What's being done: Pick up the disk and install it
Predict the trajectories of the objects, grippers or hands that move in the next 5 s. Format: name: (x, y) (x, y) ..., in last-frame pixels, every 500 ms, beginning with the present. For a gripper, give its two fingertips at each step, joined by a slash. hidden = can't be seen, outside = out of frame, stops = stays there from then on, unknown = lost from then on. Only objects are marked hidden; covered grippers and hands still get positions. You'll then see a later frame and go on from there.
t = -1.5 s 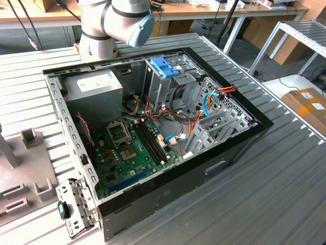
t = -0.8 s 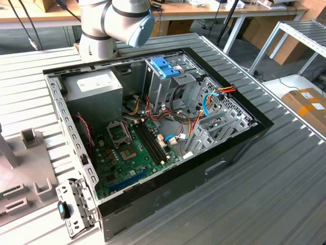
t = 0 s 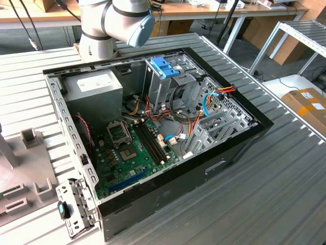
hard disk in blue caddy: hidden hidden hidden (2, 63) (4, 59) (5, 56) (6, 52) (8, 48) (9, 45) (11, 41) (13, 38)

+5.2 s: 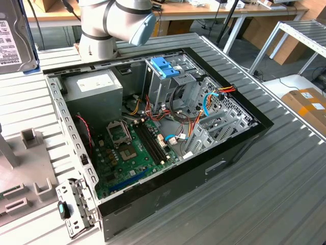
hard disk in blue caddy: (13, 37) (16, 35) (18, 34) (21, 33) (24, 33) (28, 32) (32, 32) (36, 31) (42, 31) (47, 31) (52, 31)
gripper: outside outside outside outside outside outside (4, 7)/(7, 17) (11, 7)/(15, 17) (17, 7)/(21, 17) (24, 7)/(29, 17) (33, 8)/(37, 18)

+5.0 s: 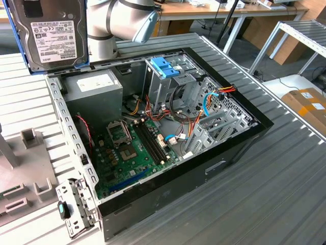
hard disk in blue caddy: (52, 31) (57, 32) (61, 33) (66, 34) (69, 34) (72, 35) (75, 36) (79, 37) (85, 36) (92, 36) (98, 36)
gripper: (33, 8)/(37, 18) (40, 8)/(45, 18) (45, 10)/(50, 20) (48, 12)/(53, 21) (51, 13)/(56, 23) (55, 14)/(60, 24) (58, 15)/(63, 25) (60, 16)/(65, 26) (66, 17)/(71, 27) (77, 17)/(83, 27) (83, 17)/(89, 27)

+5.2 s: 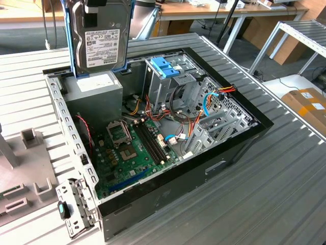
hard disk in blue caddy: (101, 36) (105, 37) (110, 38) (114, 39) (118, 41) (120, 44) (122, 47) (123, 50) (126, 54) (128, 58) (131, 62)
gripper: (86, 18)/(92, 27) (89, 18)/(96, 28) (95, 19)/(101, 29) (101, 21)/(107, 30) (105, 22)/(111, 32) (107, 26)/(113, 36) (109, 31)/(115, 40) (111, 35)/(117, 45) (112, 38)/(119, 48) (115, 43)/(122, 53) (118, 47)/(125, 58)

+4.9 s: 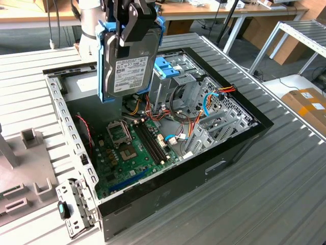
hard disk in blue caddy: (130, 61) (134, 67) (138, 71) (143, 75) (147, 77) (152, 79) (158, 81) (162, 83) (166, 85) (170, 87) (175, 88)
gripper: (117, 46)/(124, 57) (121, 52)/(128, 63) (125, 57)/(133, 68) (130, 60)/(138, 71) (135, 62)/(143, 73) (140, 64)/(148, 75) (146, 66)/(154, 77) (151, 68)/(159, 79) (155, 70)/(164, 81) (159, 71)/(167, 82) (163, 73)/(171, 84)

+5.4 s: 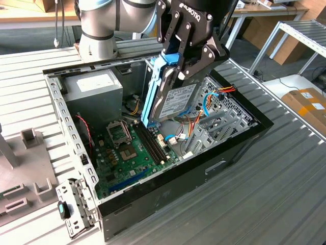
hard disk in blue caddy: (180, 89) (184, 89) (189, 90) (195, 91) (202, 91) (208, 92) (214, 92) (221, 92) (226, 93) (230, 93) (234, 93)
gripper: (168, 74)/(177, 85) (174, 76)/(183, 87) (178, 76)/(187, 87) (184, 76)/(193, 87) (192, 77)/(201, 87) (199, 77)/(208, 88) (206, 77)/(215, 88) (213, 78)/(222, 88) (220, 79)/(229, 89) (224, 79)/(233, 89) (230, 79)/(239, 89)

